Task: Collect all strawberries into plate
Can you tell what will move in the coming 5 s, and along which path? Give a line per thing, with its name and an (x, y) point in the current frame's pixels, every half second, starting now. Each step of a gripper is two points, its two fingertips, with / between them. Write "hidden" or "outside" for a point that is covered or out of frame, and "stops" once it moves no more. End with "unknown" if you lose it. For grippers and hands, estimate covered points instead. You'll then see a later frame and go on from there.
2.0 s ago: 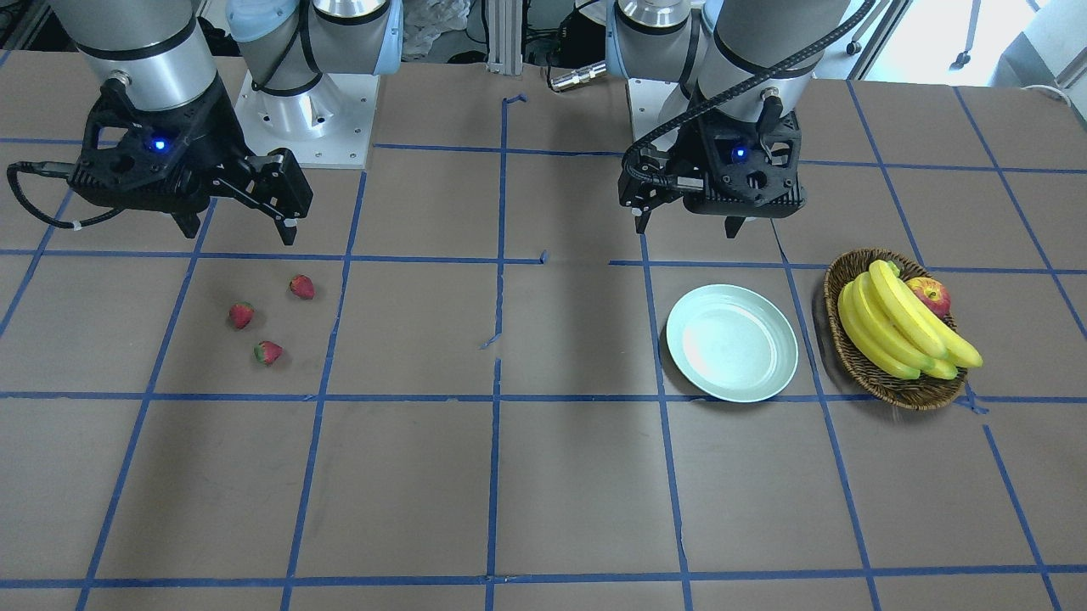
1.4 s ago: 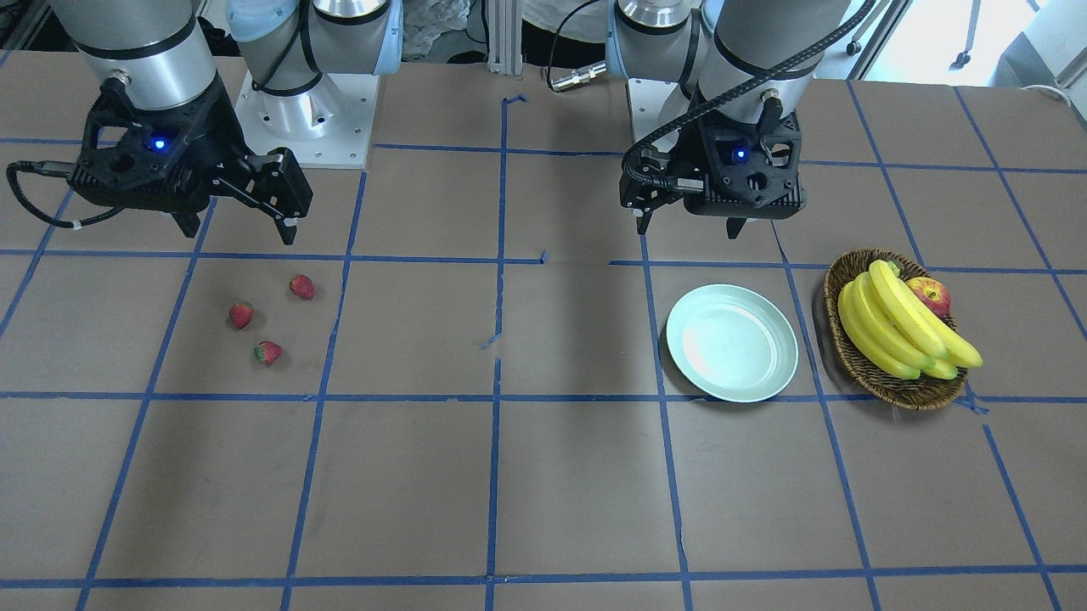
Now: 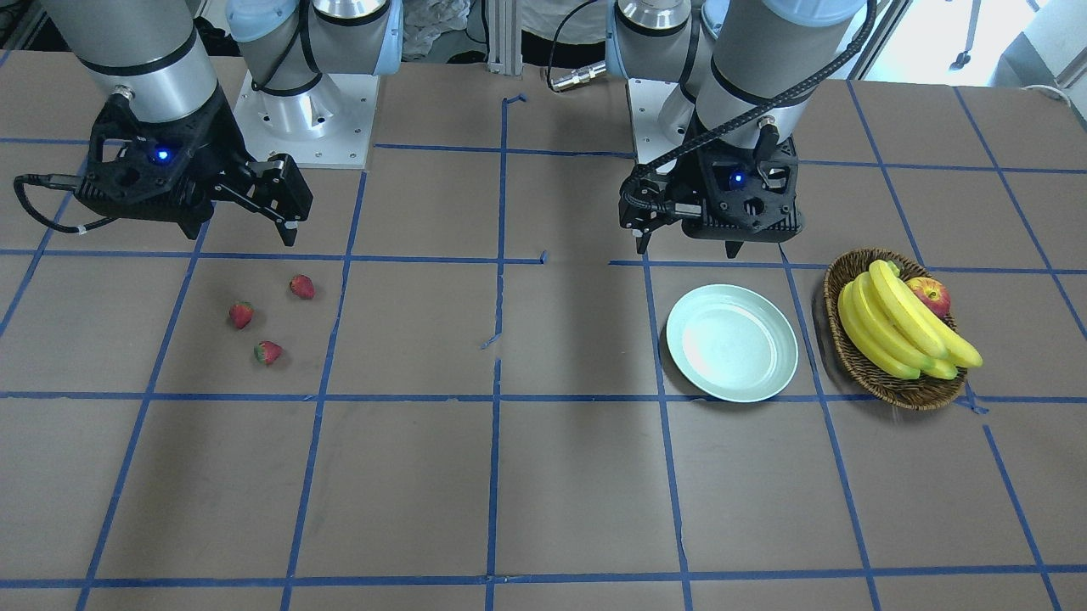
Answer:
red strawberry: (241, 316) (241, 316) (241, 316) (241, 316) (241, 316) (244, 334) (246, 351) (397, 313) (504, 285) hidden hidden
robot's right gripper: (289, 240)/(201, 234) (280, 285)/(200, 283) (269, 312)/(202, 320) (269, 303)/(210, 313) (262, 304)/(217, 311) (244, 316)/(224, 318) (266, 342)/(244, 343) (430, 312)/(410, 311) (523, 270)/(506, 270) (533, 272)/(508, 272) (534, 279)/(479, 282)

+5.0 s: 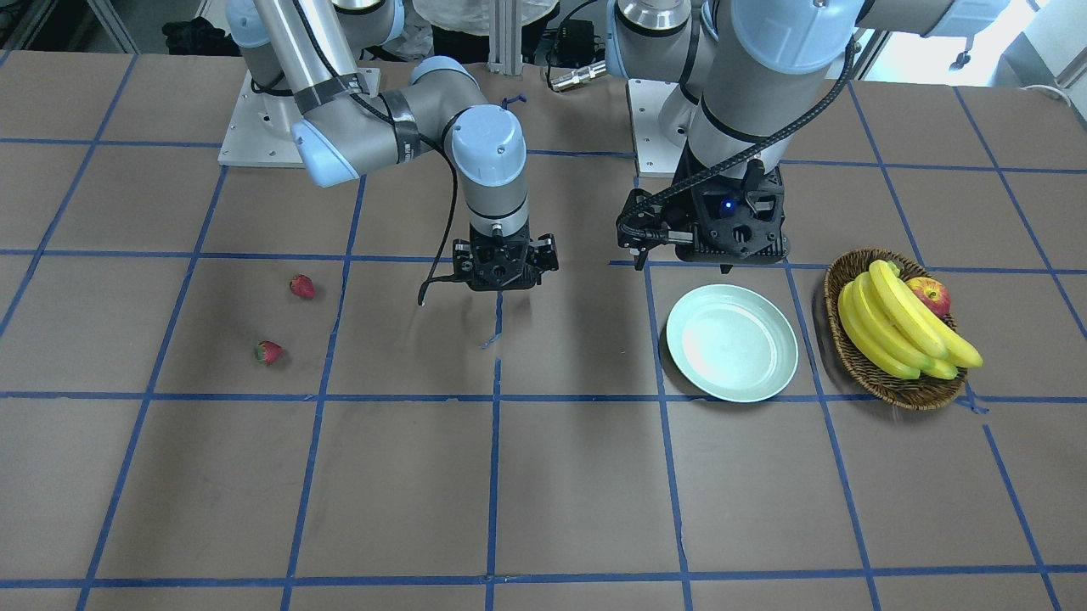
red strawberry: (301, 287) hidden hidden hidden hidden hidden hidden hidden hidden (569, 341) (569, 341)
robot's right gripper: (534, 279)/(479, 282) (440, 303)/(381, 304) (351, 288)/(291, 295) (332, 272)/(276, 283) (321, 275)/(276, 285) (321, 289)/(302, 292) (441, 323)/(421, 324) (557, 330)/(537, 329) (581, 319)/(557, 319) (551, 319)/(493, 321) (364, 358)/(299, 363)

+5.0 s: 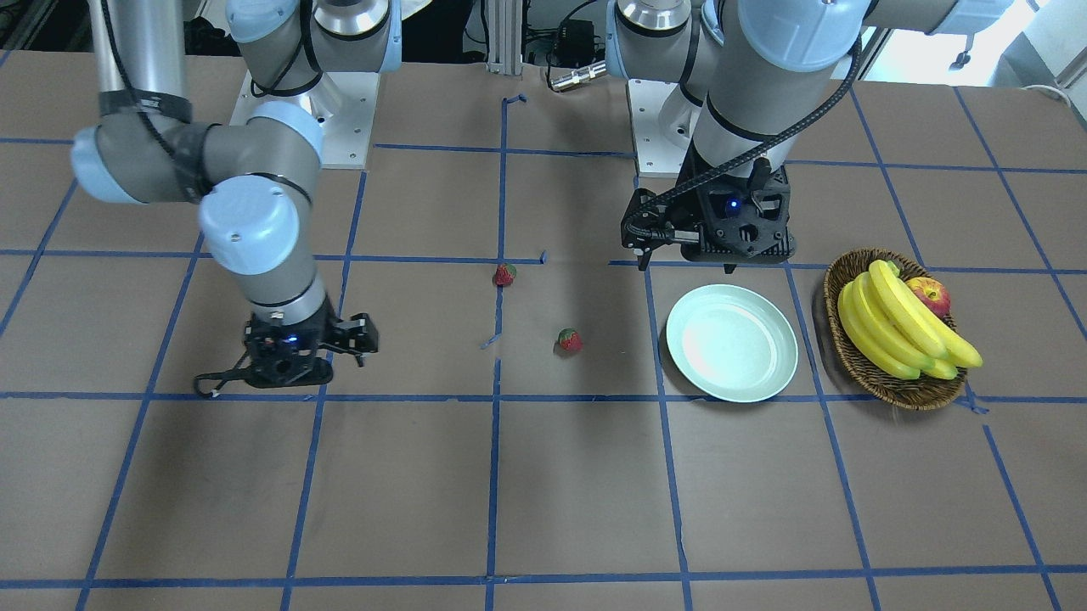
red strawberry: hidden (267, 353) (267, 353) (268, 353) (279, 356) (380, 355) (516, 354) (594, 353) hidden hidden hidden
robot's right gripper: (364, 358)/(299, 363) (301, 346)/(238, 356) (304, 340)/(251, 349) (301, 347)/(256, 355) (291, 351)/(268, 354) (380, 366)/(357, 364) (550, 353)/(528, 351) (619, 356)/(596, 355) (628, 359)/(601, 358) (639, 358)/(581, 356) (569, 368)/(506, 369)

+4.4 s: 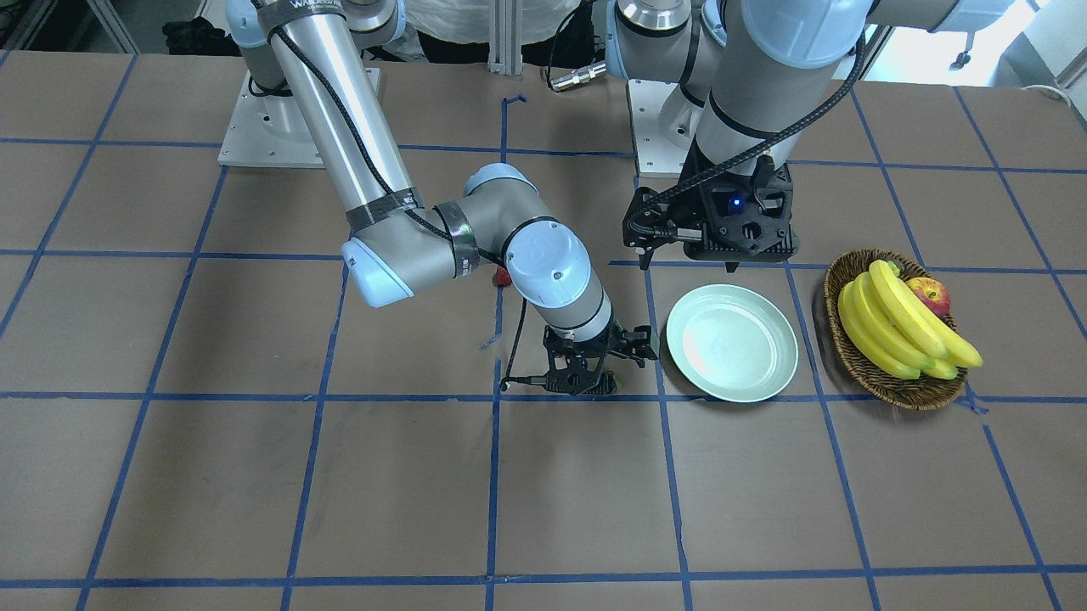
robot's left gripper: (725, 264)/(648, 262) (726, 264)/(648, 262) (726, 265)/(648, 263) (725, 265)/(648, 263) (724, 267)/(646, 265) (722, 272)/(645, 270) (686, 339)/(620, 337) (659, 382)/(601, 384) (641, 385)/(589, 389) (623, 388)/(597, 391) (655, 383)/(632, 384)
robot's right gripper: (637, 359)/(586, 357) (588, 368)/(526, 368) (424, 358)/(356, 363) (314, 307)/(233, 311) (282, 228)/(190, 235) (271, 222)/(178, 227) stops

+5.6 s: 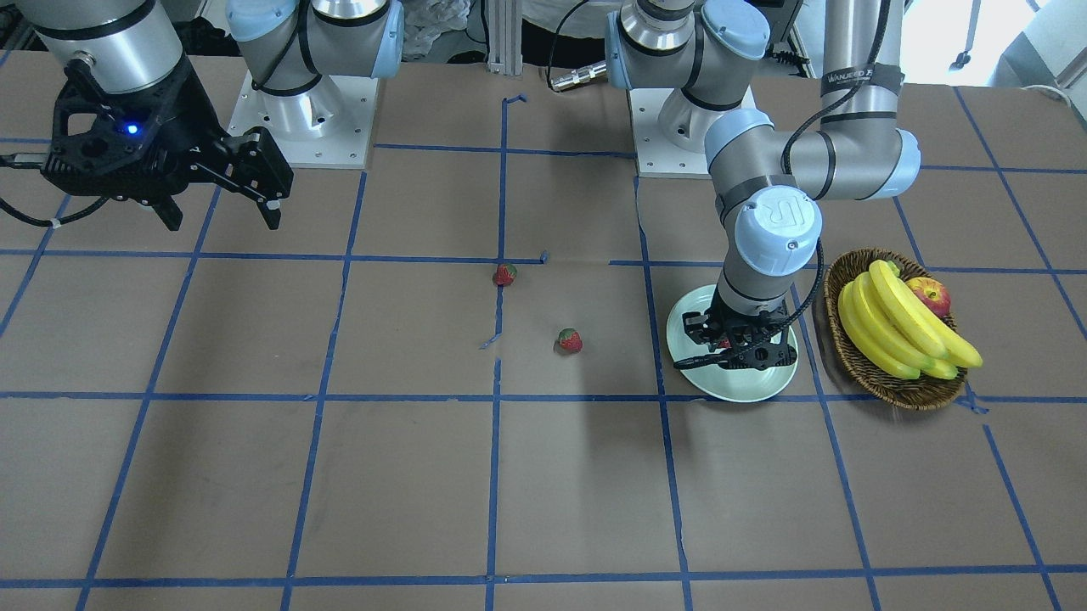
red strawberry: (569, 341) (569, 341) hidden hidden hidden hidden hidden (744, 334) (732, 331) stops
red strawberry: (724, 343) hidden hidden (698, 333) stops
robot's left gripper: (734, 345)/(711, 346) (735, 348)/(682, 352) (629, 340)/(572, 347) (590, 334)/(541, 340) (580, 342)/(557, 345) (645, 354)/(624, 355) (741, 346)/(720, 349) (749, 330)/(728, 331) (746, 327)/(716, 328) (758, 331)/(698, 332) (626, 302)/(567, 301)

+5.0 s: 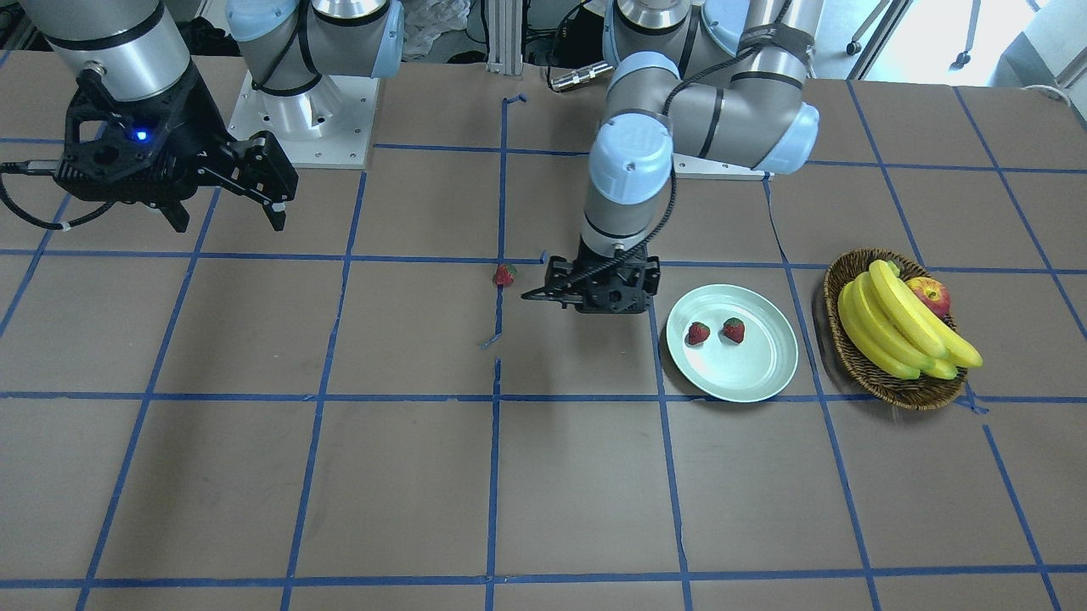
red strawberry: (503, 277) (503, 277) (503, 277) hidden hidden hidden hidden (761, 339) stops
robot's left gripper: (626, 302)/(567, 301) (541, 269)/(487, 265) (529, 268)/(485, 266) (517, 277)/(498, 276) (585, 303)/(564, 303) (716, 317)/(696, 317) (772, 323)/(752, 323) (772, 332)/(753, 332) (800, 336)/(751, 336) (803, 337)/(737, 337) (739, 312)/(661, 311)

